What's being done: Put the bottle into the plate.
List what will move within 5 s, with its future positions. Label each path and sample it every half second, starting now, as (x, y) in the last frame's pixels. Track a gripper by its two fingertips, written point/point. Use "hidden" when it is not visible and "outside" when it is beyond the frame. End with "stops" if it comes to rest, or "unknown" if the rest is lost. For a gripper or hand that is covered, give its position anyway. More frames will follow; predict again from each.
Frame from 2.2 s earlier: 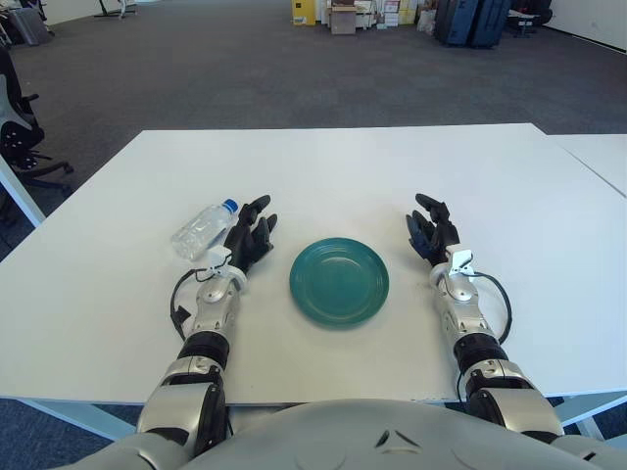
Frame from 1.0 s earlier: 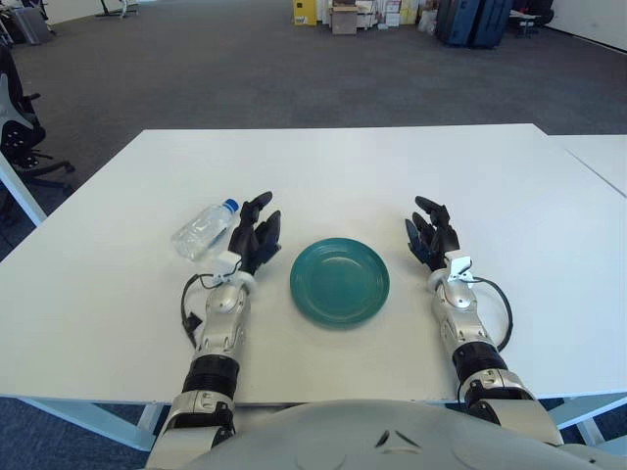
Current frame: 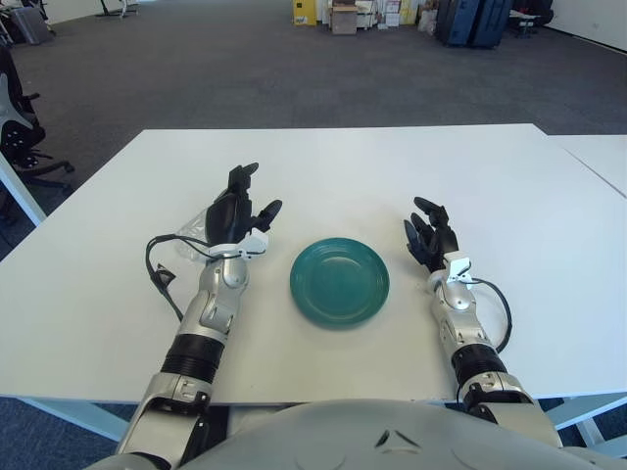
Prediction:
clear plastic bottle with blue cap: (203, 230) (203, 230) (203, 230) (203, 230) (203, 230) (203, 230) (202, 228) (202, 227) (207, 223) (215, 221) (226, 224)
left gripper: (280, 202)/(257, 164) (258, 195)/(236, 157) (248, 205)/(222, 162) (242, 211)/(212, 165) (235, 215)/(202, 170) (226, 225)/(191, 184) (221, 230)/(185, 193) (219, 229)/(186, 194) (220, 231)/(195, 194) (230, 229)/(207, 194) (240, 234)/(222, 197)
right gripper: (412, 214)/(415, 199) (409, 213)/(412, 198) (407, 213)/(412, 199) (404, 213)/(410, 199) (403, 213)/(409, 199) (402, 214)/(409, 199) (402, 216)/(410, 201) (403, 218)/(413, 202) (404, 220)/(414, 203) (402, 222)/(415, 204) (401, 224)/(416, 205)

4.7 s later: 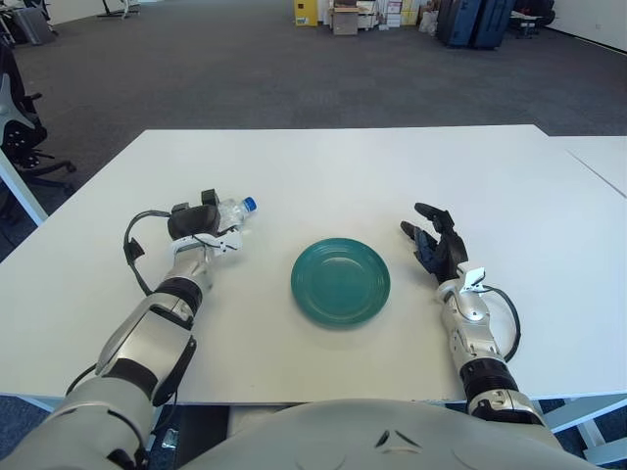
clear plastic bottle with blue cap: (218, 221) (230, 226) (247, 216) (266, 205) (301, 214) (326, 243) (337, 260) (342, 265) (346, 266) (353, 268) (373, 290)
left gripper: (235, 228)/(213, 194) (243, 238)/(228, 199) (260, 234)/(252, 192) (279, 225)/(274, 182) (311, 238)/(312, 193) (330, 266)/(339, 219) (336, 282)/(351, 235) (340, 287)/(357, 242) (343, 291)/(361, 244) (342, 289)/(365, 242) (344, 285)/(372, 238)

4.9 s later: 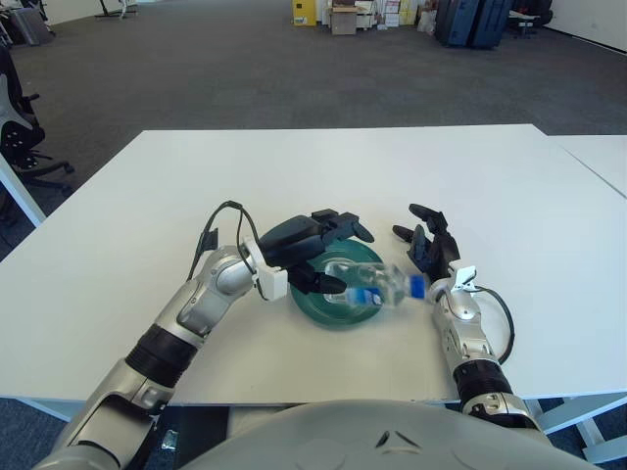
clear plastic bottle with blue cap: (372, 285) (375, 309) (378, 333) (379, 348) (379, 348) (382, 347) (386, 336) (390, 324) (394, 312) (394, 308) (391, 307)
green round plate: (339, 281) (332, 265) (325, 249) (321, 240) stops
left gripper: (345, 287)/(372, 240) (343, 278)/(371, 231) (340, 270)/(369, 222) (338, 259)/(365, 209) (348, 293)/(372, 228) (362, 340)/(373, 272) (361, 352)/(375, 279) (357, 354)/(377, 276) (353, 357)/(378, 275) (354, 358)/(381, 280) (360, 360)/(389, 285)

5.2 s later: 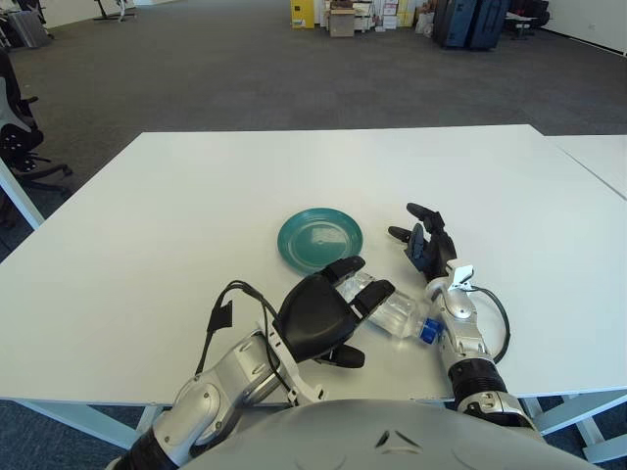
left gripper: (363, 360)/(393, 287) (372, 363)/(402, 292) (381, 366)/(411, 297) (385, 359)/(412, 298) (392, 352)/(412, 296) (402, 342)/(410, 292) (398, 323)/(406, 295) (386, 315)/(403, 296) (377, 329)/(406, 293) (368, 342)/(408, 291) (361, 349)/(409, 286)

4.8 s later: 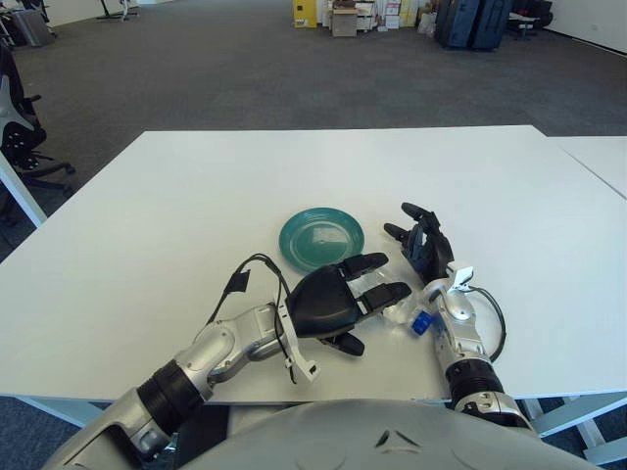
clear plastic bottle with blue cap: (388, 296) (388, 295) (387, 295) (386, 295) (385, 297) (381, 301) (382, 297) (382, 294) (380, 298) (377, 302) (373, 305)
left gripper: (362, 351)/(409, 289) (359, 347)/(408, 281) (356, 343)/(406, 272) (354, 339)/(402, 267) (351, 336)/(395, 267) (348, 334)/(387, 269) (347, 328)/(388, 266) (346, 321)/(389, 262) (346, 312)/(389, 268) (346, 303)/(390, 273) (345, 302)/(390, 274)
right gripper: (384, 226)/(403, 205) (386, 225)/(405, 204) (388, 223)/(407, 204) (390, 222)/(408, 204) (393, 222)/(408, 205) (395, 223)/(409, 207) (401, 225)/(411, 209) (408, 226)/(414, 211) stops

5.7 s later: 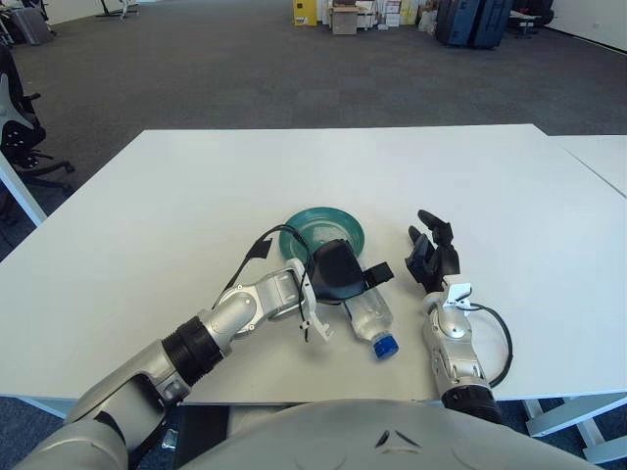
clear plastic bottle with blue cap: (367, 309) (369, 308) (370, 299) (373, 292) (365, 276) (360, 268) (356, 260) (352, 255) (347, 249) (343, 246) (341, 244)
left gripper: (343, 302)/(391, 274) (344, 302)/(391, 271) (344, 298)/(385, 260) (346, 293)/(380, 252) (342, 284)/(368, 241) (340, 279)/(362, 236) (340, 273)/(358, 231) (340, 270)/(354, 225) (339, 266)/(350, 220) (339, 264)/(347, 216) (339, 262)/(346, 214)

